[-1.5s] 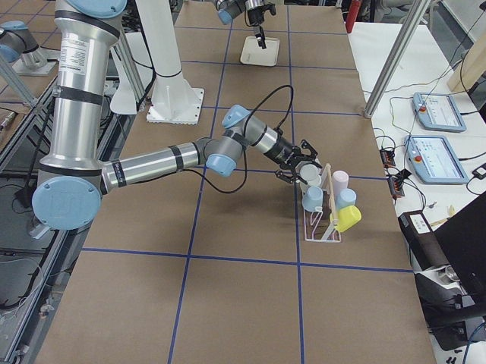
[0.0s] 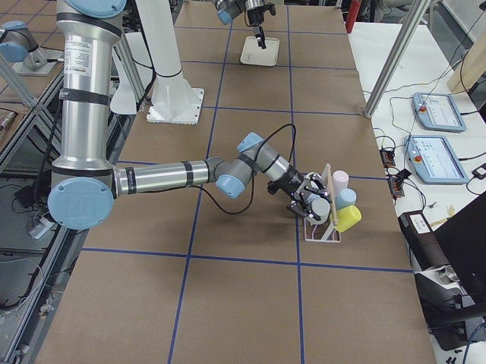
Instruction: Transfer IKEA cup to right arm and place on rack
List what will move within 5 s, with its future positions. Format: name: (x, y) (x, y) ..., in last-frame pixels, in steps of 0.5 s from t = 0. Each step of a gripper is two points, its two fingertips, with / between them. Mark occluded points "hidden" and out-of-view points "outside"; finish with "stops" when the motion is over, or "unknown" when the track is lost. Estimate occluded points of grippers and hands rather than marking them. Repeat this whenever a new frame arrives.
robot's left gripper: (265, 49)/(262, 47) (265, 49)/(262, 47) (265, 49)/(262, 47) (265, 49)/(262, 47) (265, 49)/(262, 47) (265, 50)/(261, 47) (264, 50)/(261, 48) (264, 50)/(261, 47) (265, 49)/(261, 47) (266, 47)/(263, 45) (276, 32)/(270, 34)
robot's right gripper: (320, 220)/(330, 205) (322, 218)/(332, 203) (324, 218)/(333, 204) (325, 218)/(334, 204) (327, 217)/(336, 203) (327, 215)/(336, 201) (324, 216)/(337, 196) (325, 209)/(338, 189) (313, 199)/(330, 181) (296, 172)/(315, 172) (291, 140)/(303, 156)

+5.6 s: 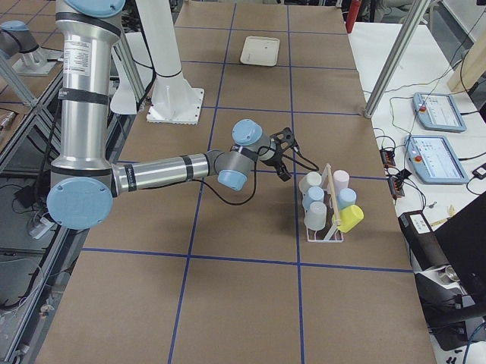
robot's left gripper: outside/(280, 5) outside outside stops
robot's right gripper: (281, 157)/(290, 175) (281, 182)/(291, 203) (268, 232)/(275, 258) (238, 266)/(240, 294) (236, 266)/(237, 295) (235, 267)/(236, 295) (238, 262)/(240, 290) (246, 240)/(247, 267) (247, 234)/(248, 261) stops

